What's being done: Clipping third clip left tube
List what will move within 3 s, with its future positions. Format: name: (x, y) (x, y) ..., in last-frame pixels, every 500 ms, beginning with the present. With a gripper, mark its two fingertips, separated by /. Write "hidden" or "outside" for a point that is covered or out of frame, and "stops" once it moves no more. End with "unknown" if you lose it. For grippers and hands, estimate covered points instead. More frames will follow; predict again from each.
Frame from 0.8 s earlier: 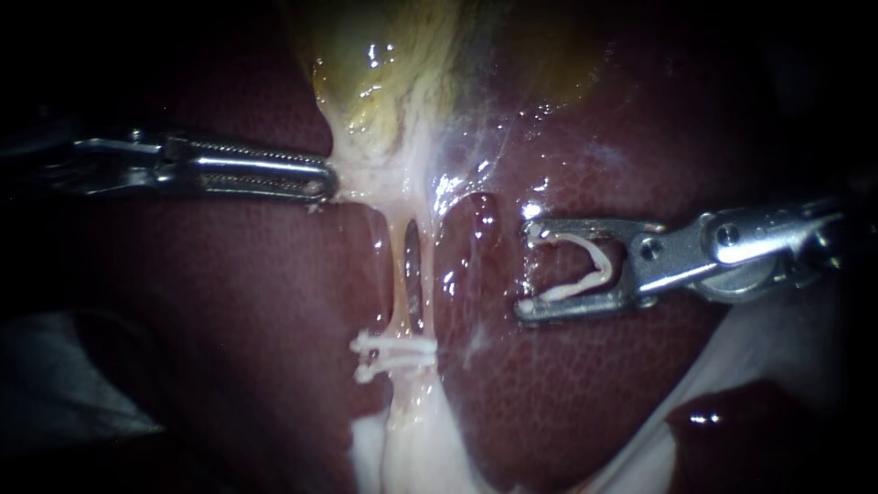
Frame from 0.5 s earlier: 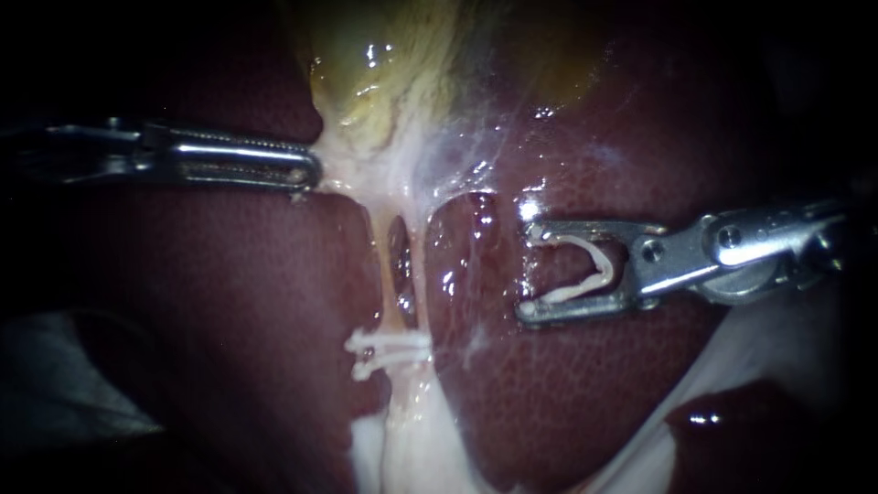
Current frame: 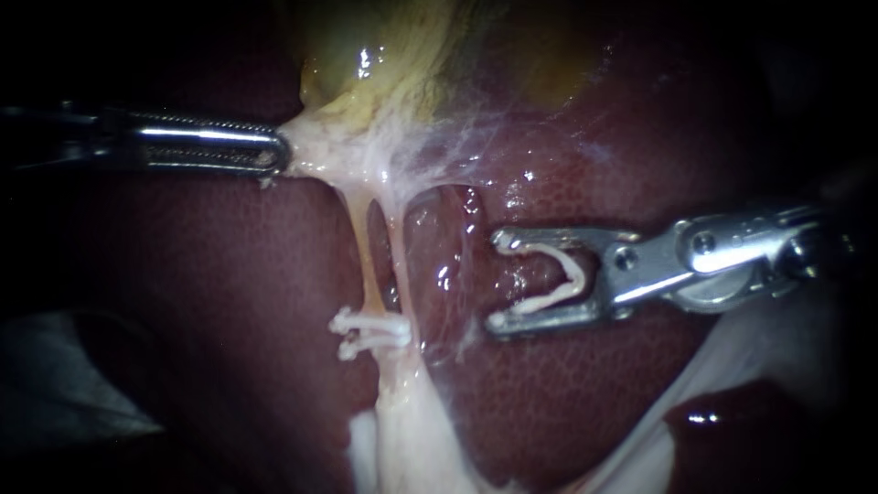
white surgical clip: (542, 279) (477, 279) (418, 282) (389, 287) (381, 280) (372, 274) (365, 269)
right gripper: (495, 239)/(488, 325) (435, 243)/(426, 319) (379, 247)/(370, 316) (347, 253)/(342, 321) (336, 257)/(333, 306) (324, 262)/(323, 292) (314, 265)/(316, 280)

